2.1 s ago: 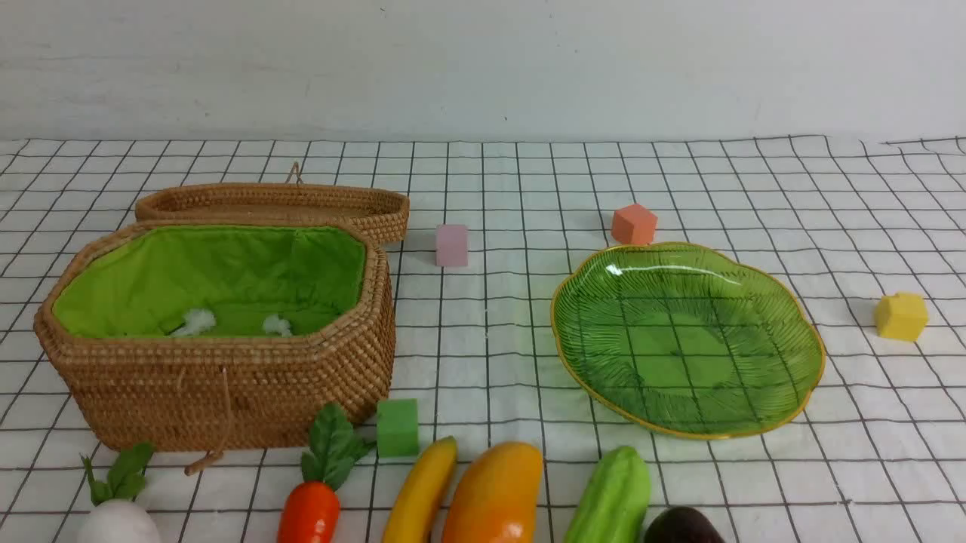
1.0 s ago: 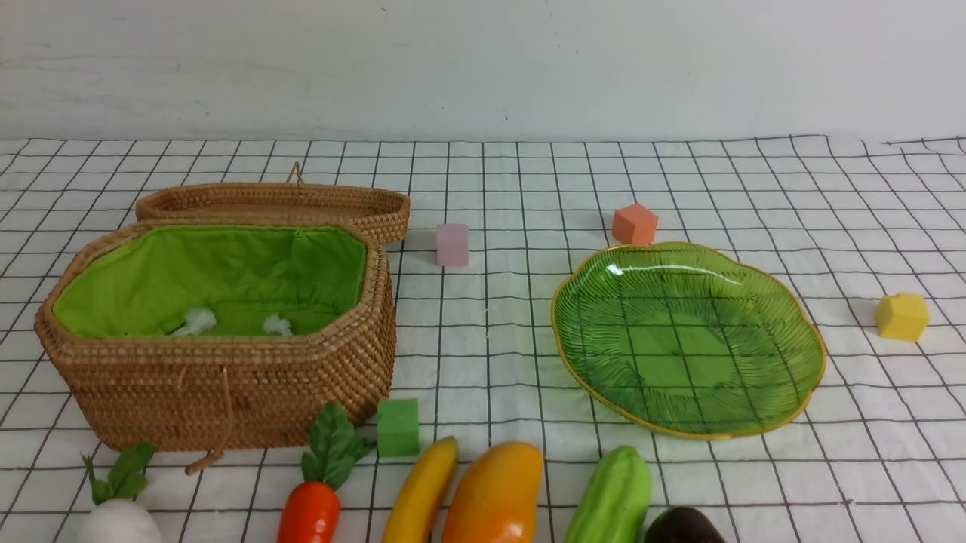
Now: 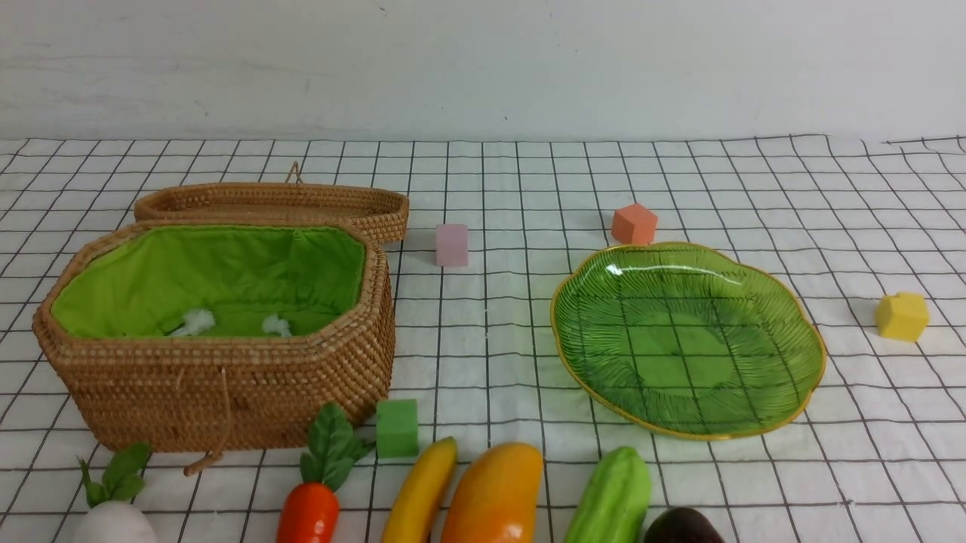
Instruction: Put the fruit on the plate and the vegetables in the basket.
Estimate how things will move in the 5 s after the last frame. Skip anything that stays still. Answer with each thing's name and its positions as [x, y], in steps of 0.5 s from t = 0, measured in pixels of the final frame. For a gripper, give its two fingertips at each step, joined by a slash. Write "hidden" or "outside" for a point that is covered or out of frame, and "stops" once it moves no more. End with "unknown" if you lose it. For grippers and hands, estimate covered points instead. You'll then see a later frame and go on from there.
white radish: [118, 528] [118, 528] [118, 528] [118, 528] [122, 477] [131, 350] [154, 248] [223, 261] [254, 327] [254, 327] hidden
orange carrot: [311, 510] [311, 510] [311, 510] [311, 510] [311, 510] [311, 510] [311, 510] [311, 510] [311, 510] [311, 510] [297, 479]
robot's left gripper: outside outside outside outside/[126, 514] outside [33, 525]/[127, 485] [160, 310]/[233, 276] [193, 274]/[277, 235] [109, 302]/[204, 275] [245, 540]/[332, 539] outside

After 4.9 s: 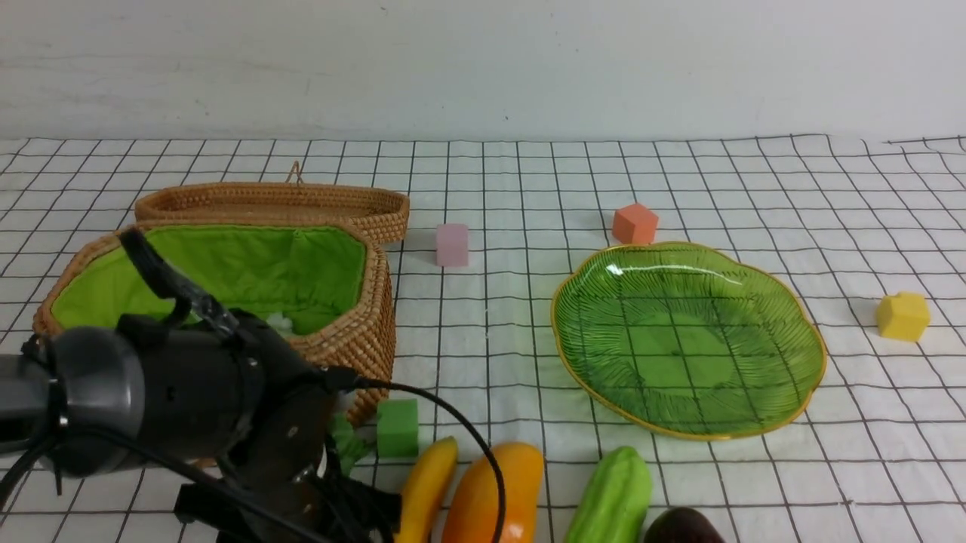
orange carrot: [311, 510] [240, 356] [170, 203] [213, 256] hidden [159, 333] hidden [159, 333] stops
yellow banana: [414, 513] [414, 513] [414, 513] [414, 513] [414, 513] [414, 513] [405, 503] [528, 329] [668, 270] [699, 318] [688, 340]
robot's left gripper: outside [119, 318]/[187, 299] [66, 129]/[116, 89] [143, 188]/[211, 135] [285, 419]/[370, 408] outside outside [403, 369]/[457, 359] [683, 269]/[723, 255] [633, 298]/[714, 281] outside

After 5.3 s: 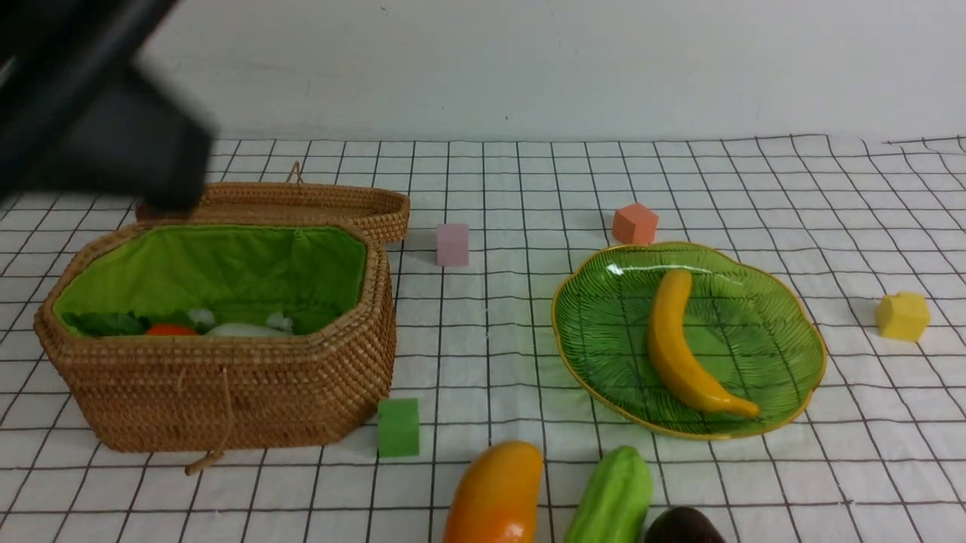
robot's left gripper: [184, 155]/[184, 155] outside outside outside outside outside stops

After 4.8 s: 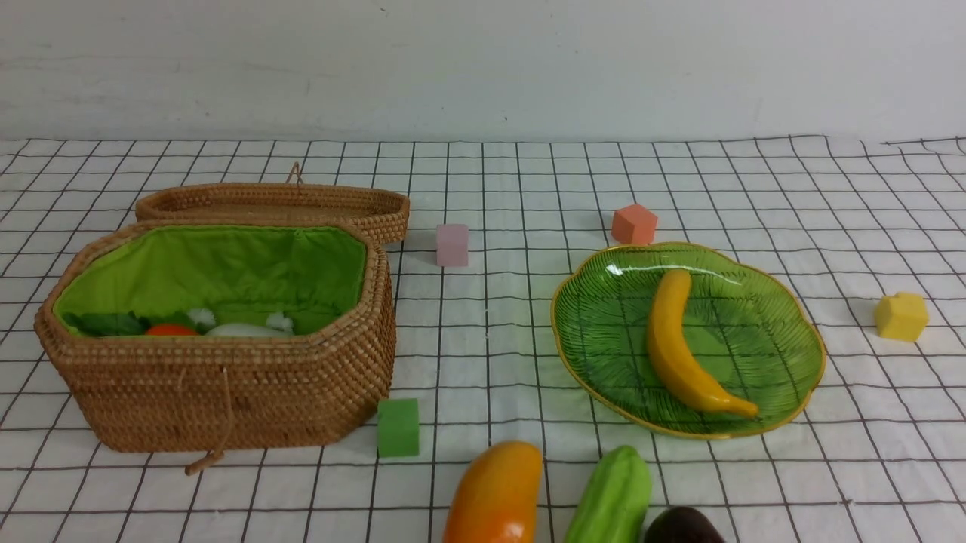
dark purple round fruit: [684, 535] [684, 535] [684, 535] hidden [768, 291] [760, 322] [742, 341] hidden hidden [732, 345] [732, 345]
green cucumber: [608, 511] [608, 511] [608, 511] [608, 511] [608, 511] [608, 511] [608, 511] [626, 499] [645, 487] [470, 260] [249, 211]
robot's right gripper: outside [918, 417]/[955, 422] [679, 541]/[753, 503] outside [743, 308]/[809, 279] [727, 330]/[790, 330] [701, 327]/[785, 348] [581, 464]/[663, 494] [612, 496]/[676, 493] [395, 35]/[464, 37] [209, 201]/[265, 186]

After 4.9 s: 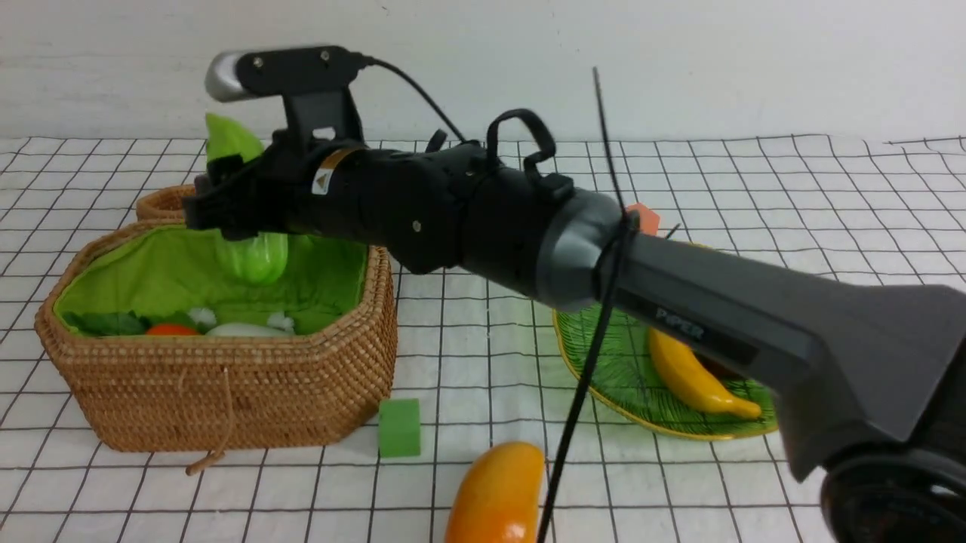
green cucumber: [244, 201] [278, 278] [276, 311] stops
orange mango: [494, 502] [494, 502] [494, 502] [494, 502] [550, 411] [606, 319] [619, 304] [612, 319] stops
robot's right gripper: [211, 188]/[268, 174] [268, 186]/[347, 148] [554, 214]/[635, 218] [461, 467]/[543, 493] [452, 521]/[523, 536] [589, 230]/[647, 251] [597, 255]/[663, 279] [898, 164]/[929, 169] outside outside outside

